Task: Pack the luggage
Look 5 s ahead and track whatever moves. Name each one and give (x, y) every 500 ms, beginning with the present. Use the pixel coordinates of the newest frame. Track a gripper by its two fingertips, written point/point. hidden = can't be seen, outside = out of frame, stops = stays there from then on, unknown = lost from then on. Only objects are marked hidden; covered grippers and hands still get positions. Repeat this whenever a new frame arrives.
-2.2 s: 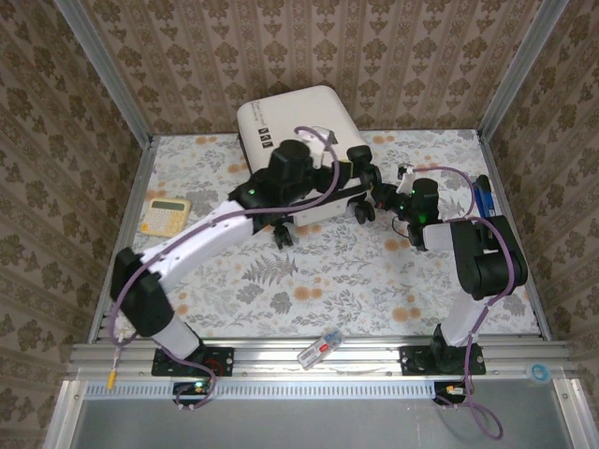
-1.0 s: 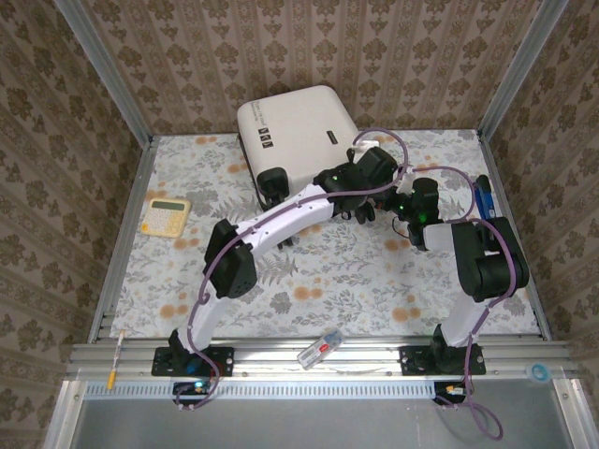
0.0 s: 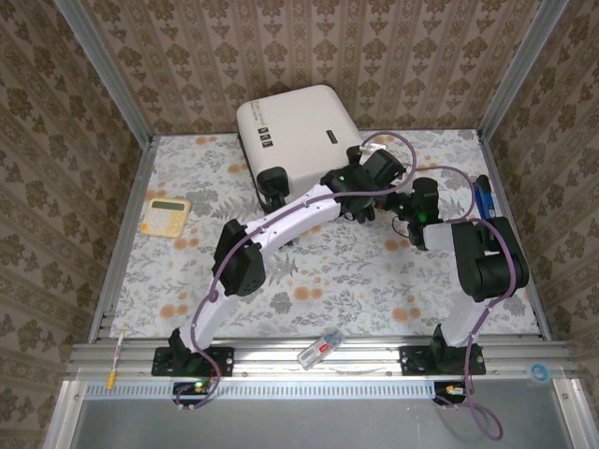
white hard-shell suitcase: (302, 156) (295, 155) (286, 158) (285, 161) (286, 163) (287, 165) (289, 166) (294, 170) (295, 176) (299, 177) (310, 173)
robot's left gripper: (360, 177)/(376, 180) (349, 180)/(363, 185) (326, 193)/(339, 201) (316, 207)/(328, 215) (312, 215)/(330, 229) (314, 206)/(332, 218) (314, 203)/(326, 210) (303, 215)/(314, 224) (284, 225)/(294, 234) (263, 218)/(283, 233) (254, 213)/(278, 226)
robot's right gripper: (371, 185)/(372, 185) (366, 187)/(366, 187) (350, 199)/(350, 199) (348, 197)/(348, 197) (348, 196)/(348, 196) (347, 196)/(348, 196) (348, 194)/(349, 194) (363, 184)/(364, 184) (377, 182)/(378, 182) (380, 186)/(380, 186) (385, 198)/(385, 199)

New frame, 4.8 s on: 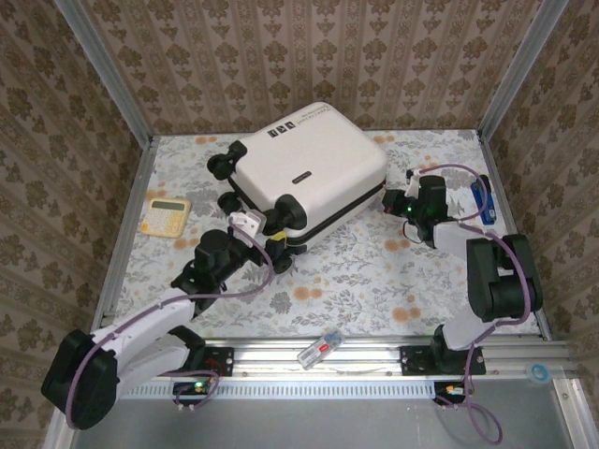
white hard-shell suitcase: (303, 176) (320, 169) (336, 163) (337, 161) (338, 159) (338, 159) (337, 158) (334, 156) stops
robot's left gripper: (259, 216)/(282, 231) (246, 206)/(271, 217) (241, 179)/(265, 185) (222, 177)/(244, 173) (251, 191)/(267, 178) (271, 179)/(279, 163) (271, 176)/(276, 163) (263, 170)/(270, 157) (259, 165)/(266, 155) (258, 161)/(267, 155) (245, 162)/(259, 154)
robot's right gripper: (385, 194)/(386, 194) (387, 206)/(388, 206) (387, 218)/(387, 218) (385, 219)/(385, 219) (383, 220)/(383, 220) (383, 220)/(383, 220) (384, 219)/(385, 219) (386, 218)/(387, 218) (393, 211)/(394, 211) (396, 205)/(397, 206) (396, 204)/(396, 204)

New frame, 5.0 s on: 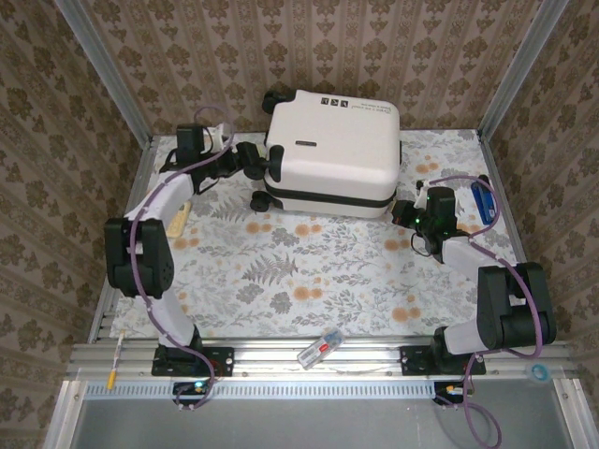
white hard-shell suitcase: (331, 153) (331, 153) (331, 153) (331, 153) (333, 152) (335, 151) (336, 151) (333, 152) (320, 156) (318, 157) (315, 158)
robot's left gripper: (246, 162)/(260, 154) (244, 165)/(263, 158) (253, 171)/(271, 159) (256, 161)/(266, 147) (267, 161)/(274, 149) (267, 159)/(273, 145) (269, 154)/(275, 141) (270, 150)/(272, 141) (250, 152)/(252, 143) (243, 164)/(249, 154) (243, 165)/(249, 156)
robot's right gripper: (396, 204)/(396, 204) (396, 204)/(396, 204) (396, 204)/(396, 204) (396, 204)/(396, 204) (397, 204)/(397, 204) (397, 204)/(397, 204) (396, 204)/(397, 204) (395, 205)/(395, 205) (374, 218)/(375, 218) (377, 215)/(377, 215) (381, 206)/(381, 206)

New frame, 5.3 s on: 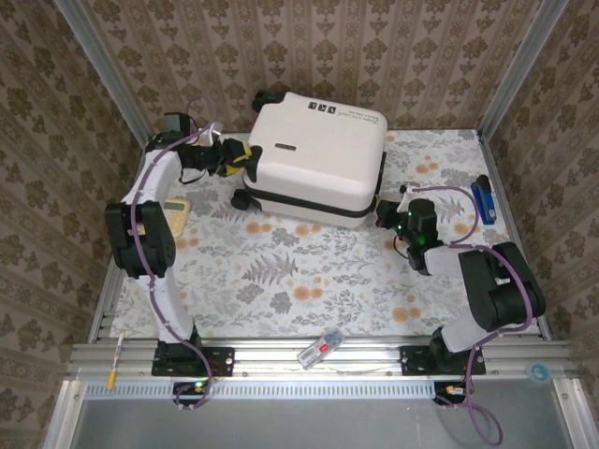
robot's left gripper: (243, 165)/(249, 156) (246, 164)/(251, 156) (244, 166)/(249, 159) (245, 166)/(250, 159) (225, 155)/(241, 150) (273, 130)/(300, 139) (347, 158)/(369, 178) (351, 164)/(371, 186) (348, 173)/(364, 189) (345, 170)/(361, 184) (344, 170)/(360, 183)
robot's right gripper: (382, 199)/(382, 199) (388, 182)/(388, 182) (384, 203)/(385, 203) (388, 188)/(388, 188) (383, 191)/(383, 191) (382, 193)/(382, 193) (381, 196)/(381, 196) (379, 197)/(379, 197) (376, 189)/(377, 189) stops

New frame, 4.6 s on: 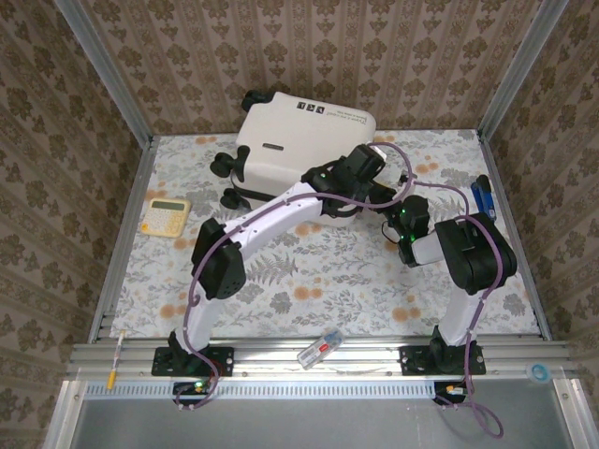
white hard-shell suitcase: (302, 157) (302, 157) (303, 156) (303, 157) (302, 163) (299, 169) (290, 169) (283, 169) (283, 169) (288, 170) (303, 170)
robot's left gripper: (345, 170)/(361, 184) (344, 171)/(360, 183) (344, 169)/(359, 180) (346, 167)/(361, 176) (344, 171)/(357, 181) (332, 191)/(343, 204) (310, 190)/(318, 203) (279, 178)/(299, 194) (230, 182)/(251, 185) (231, 193)/(248, 193) (234, 178)/(252, 178)
robot's right gripper: (375, 181)/(375, 181) (377, 186)/(377, 186) (375, 179)/(376, 179) (379, 175)/(379, 175) (380, 184)/(380, 184) (366, 214)/(371, 215) (349, 224)/(358, 223) (337, 223)/(350, 220) (350, 127)/(368, 129) (341, 138)/(351, 141) (361, 163)/(373, 165)

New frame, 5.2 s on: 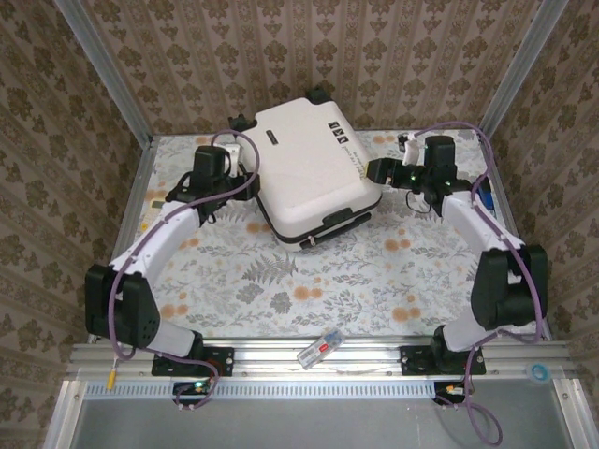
robot's left gripper: (238, 180)/(256, 181) (281, 176)/(303, 186) (291, 177)/(312, 188) (293, 176)/(314, 186) (295, 176)/(316, 186) (296, 175)/(317, 185) (303, 175)/(325, 187) (334, 172)/(354, 190) (336, 174)/(353, 188) (332, 170)/(349, 183) (325, 174)/(343, 187)
robot's right gripper: (365, 167)/(380, 169) (339, 228)/(355, 221) (316, 260)/(329, 250) (309, 253)/(321, 243) (306, 246)/(316, 239) (310, 239)/(313, 237) (314, 238)/(314, 238) (317, 236)/(317, 236) (325, 232)/(325, 232) (339, 222)/(339, 221) (358, 211)/(358, 211)

